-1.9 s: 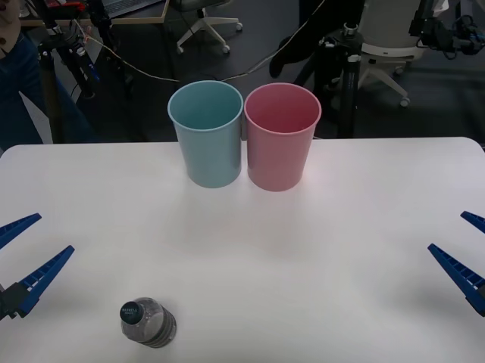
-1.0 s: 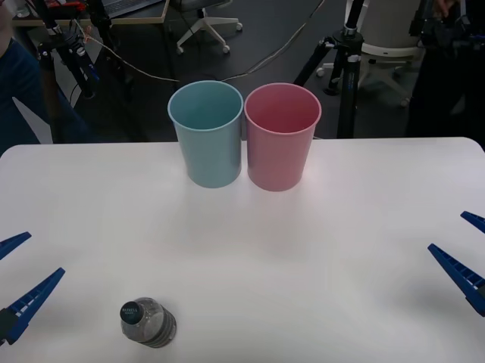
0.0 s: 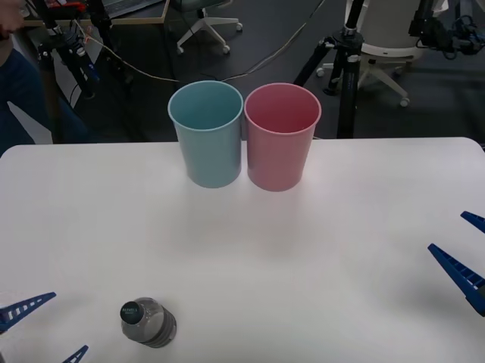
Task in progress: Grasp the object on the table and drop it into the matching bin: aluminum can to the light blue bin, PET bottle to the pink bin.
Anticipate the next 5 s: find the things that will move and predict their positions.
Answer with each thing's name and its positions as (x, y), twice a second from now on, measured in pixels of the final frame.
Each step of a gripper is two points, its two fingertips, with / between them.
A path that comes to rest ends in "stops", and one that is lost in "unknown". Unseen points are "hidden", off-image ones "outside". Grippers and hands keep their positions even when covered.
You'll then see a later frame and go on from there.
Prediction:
clear PET bottle with black cap: (149, 322) (149, 322) (149, 322) (149, 321) (148, 320) (140, 316) (127, 306) (104, 276) (95, 245) (114, 200) (156, 142)
left gripper: (55, 294)/(86, 347) (85, 293)/(114, 347) (116, 292)/(142, 347) (144, 291)/(167, 346) (156, 293)/(175, 338) (152, 303)/(163, 319) (140, 293)/(151, 311) (121, 262)/(133, 281) (115, 232)/(127, 251) (135, 195)/(147, 212) (175, 144)/(190, 158)

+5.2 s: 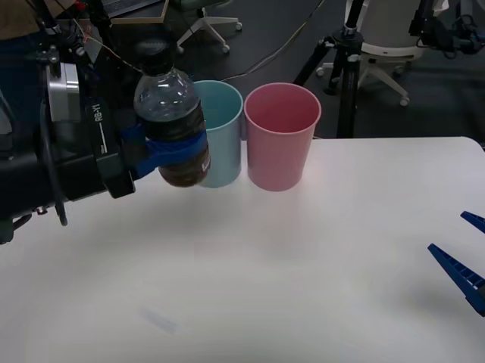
clear PET bottle with black cap: (173, 119) (211, 66) (239, 55) (265, 47) (292, 39) (299, 48) (304, 52) (296, 78) (278, 137) (283, 138) (283, 138)
left gripper: (191, 124)/(207, 136) (226, 69)/(240, 81) (251, 57)/(265, 67) (276, 47)/(288, 57) (300, 38)/(312, 46) (307, 47)/(320, 56) (311, 52)/(324, 63) (306, 48)/(329, 64) (294, 39)/(337, 65) (295, 36)/(337, 63) (287, 32)/(327, 60)

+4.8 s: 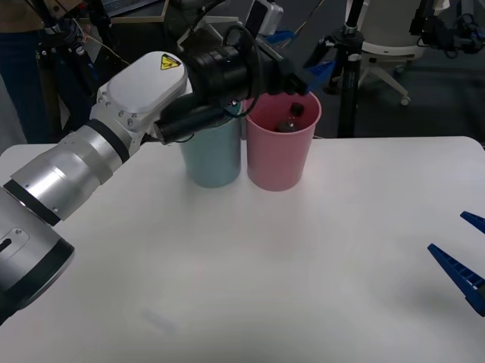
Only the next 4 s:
left gripper: (294, 34)/(334, 63) (278, 29)/(315, 57) (240, 37)/(272, 68) (201, 46)/(226, 79) (166, 72)/(188, 108) (133, 113)/(156, 152) (101, 154)/(124, 195) (86, 190)/(112, 233) (78, 217)/(104, 262)

